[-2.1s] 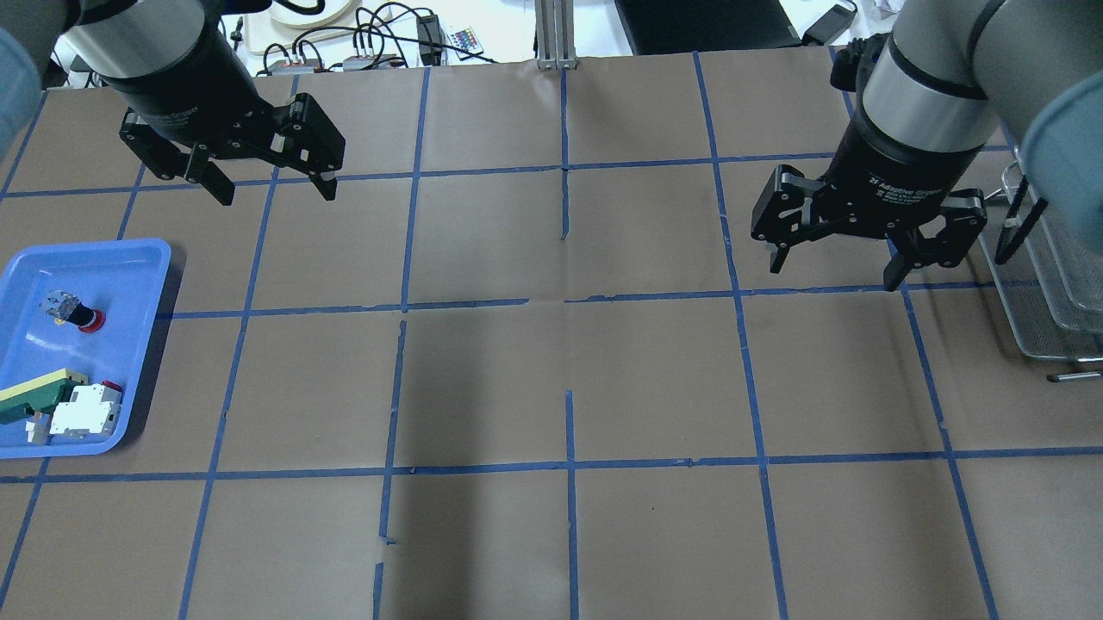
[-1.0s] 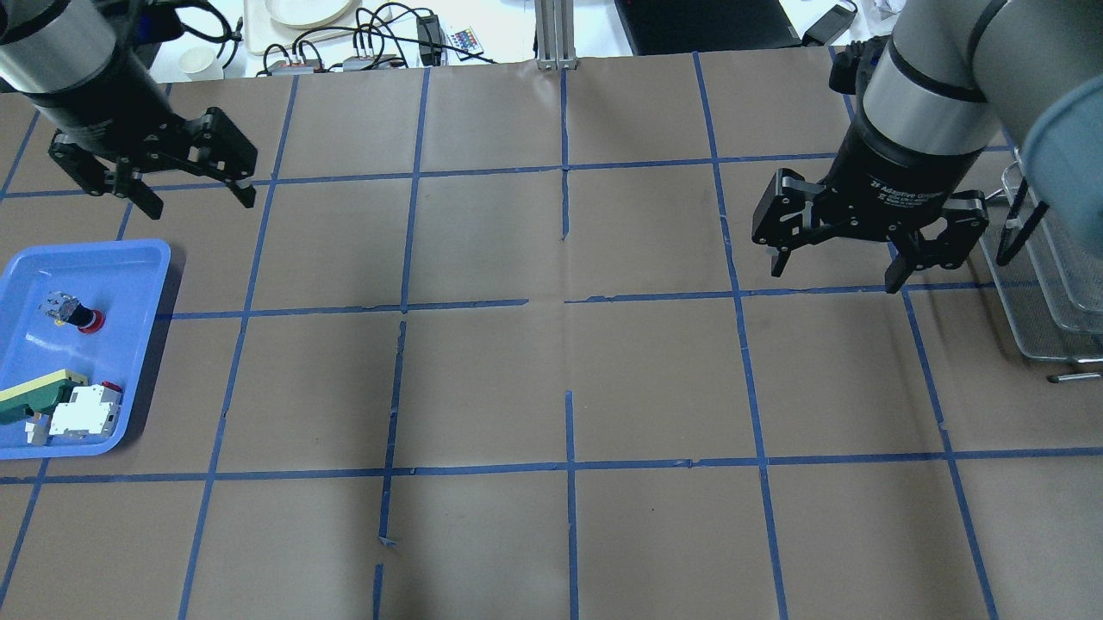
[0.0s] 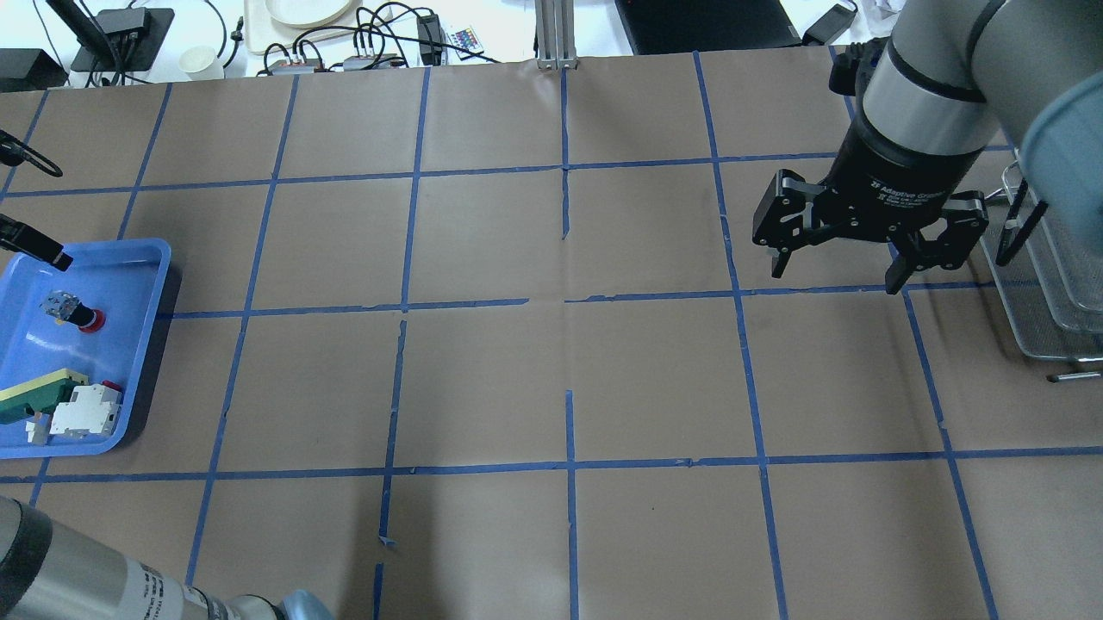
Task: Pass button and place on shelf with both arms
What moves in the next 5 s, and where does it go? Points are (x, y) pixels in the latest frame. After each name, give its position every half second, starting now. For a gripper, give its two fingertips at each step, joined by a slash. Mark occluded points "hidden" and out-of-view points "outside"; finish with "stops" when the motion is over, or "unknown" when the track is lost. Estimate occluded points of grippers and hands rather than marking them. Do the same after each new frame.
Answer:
red-capped push button: (72, 312) (72, 312) (72, 312) (68, 312) (100, 311) (182, 304) (311, 290) (476, 260) (541, 234) (566, 227) (591, 220)
robot's left gripper: (23, 247)/(72, 266) (51, 278)/(95, 297) (56, 297)/(96, 314) (66, 304)/(83, 312) (72, 301)/(87, 306) (189, 293)/(200, 293) (352, 287)/(362, 282) (462, 256)/(473, 246) (529, 234)/(541, 220) (559, 226)/(571, 208) (573, 226)/(585, 207)
robot's right gripper: (782, 271)/(888, 287) (782, 275)/(888, 291) (781, 282)/(886, 299) (793, 263)/(890, 303) (759, 216)/(827, 292) (689, 171)/(728, 267) (653, 144)/(672, 241) (659, 164)/(671, 252) (662, 156)/(663, 241) (656, 155)/(654, 237) (649, 169)/(647, 249)

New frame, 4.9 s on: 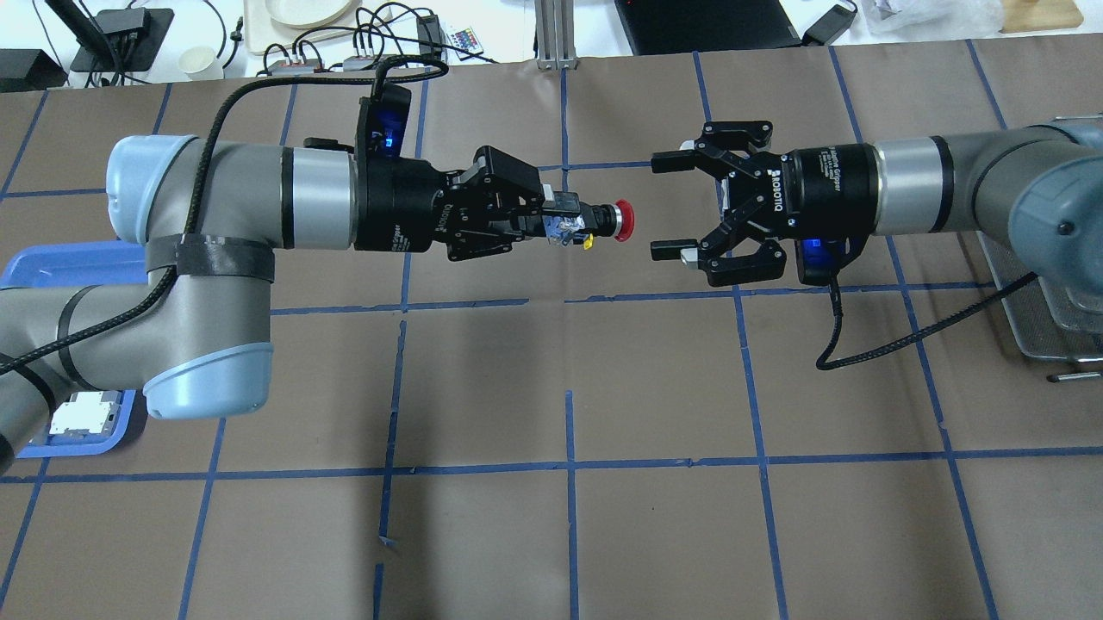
robot's right gripper: (650, 167)/(649, 248) (638, 187)/(638, 265) (628, 211)/(632, 290) (623, 209)/(627, 290) (623, 212)/(626, 294) (624, 215)/(628, 298) (631, 200)/(635, 284) (633, 212)/(640, 299) (635, 228)/(643, 313) (638, 215)/(645, 300) (647, 224)/(658, 311)

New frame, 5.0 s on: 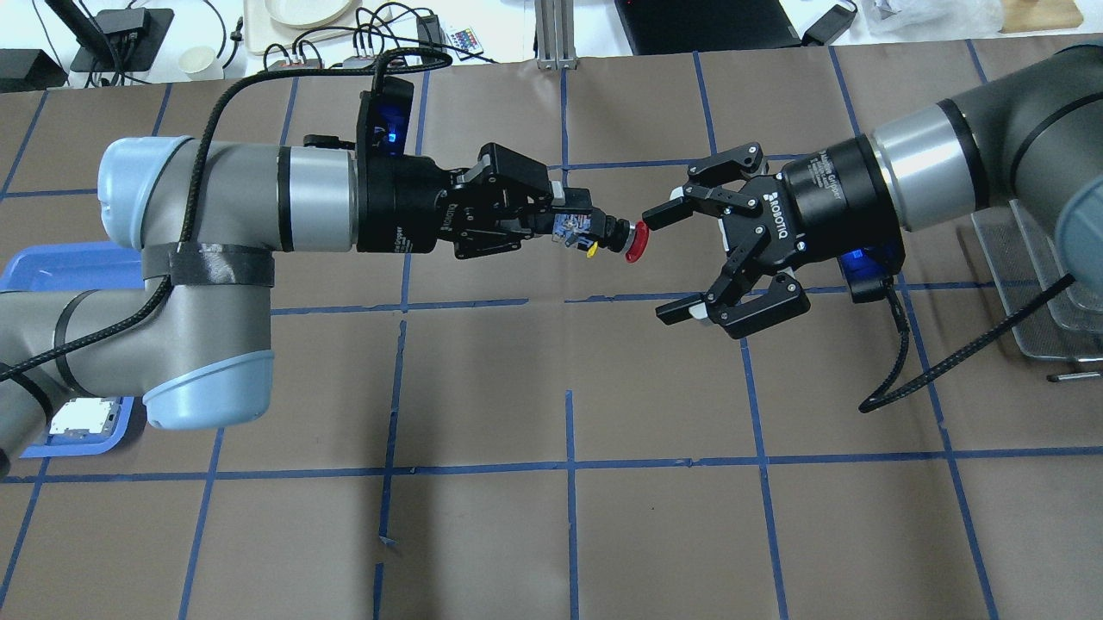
robot's right gripper: (647, 224)/(658, 311) (629, 226)/(638, 312) (629, 212)/(638, 300) (633, 214)/(641, 300) (636, 217)/(643, 301) (632, 214)/(639, 298) (616, 222)/(625, 305) (612, 230)/(619, 300) (606, 245)/(610, 285) stops

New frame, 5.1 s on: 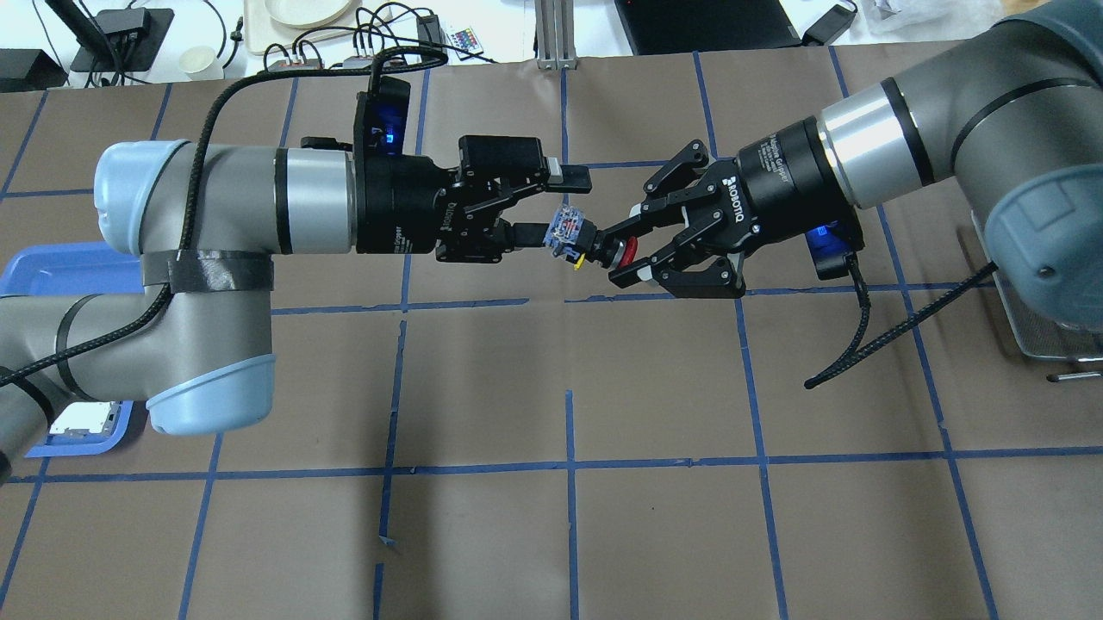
red-capped push button: (591, 241) (673, 229) (788, 233) (948, 227) hidden hidden hidden (1096, 215) stops
robot's left gripper: (555, 232)/(588, 176) (500, 200)/(526, 142) (408, 182)/(436, 132) (295, 161)/(348, 120) (230, 178)/(315, 167) (220, 169)/(311, 167) (197, 184)/(287, 174) (204, 194)/(296, 184) (212, 188)/(303, 179) (212, 178)/(303, 169) (212, 177)/(303, 169)
robot's right gripper: (613, 241)/(616, 278) (684, 225)/(692, 262) (810, 207)/(832, 242) (970, 213)/(1009, 230) outside outside outside outside outside (1089, 97)/outside (874, 186)/(977, 184)

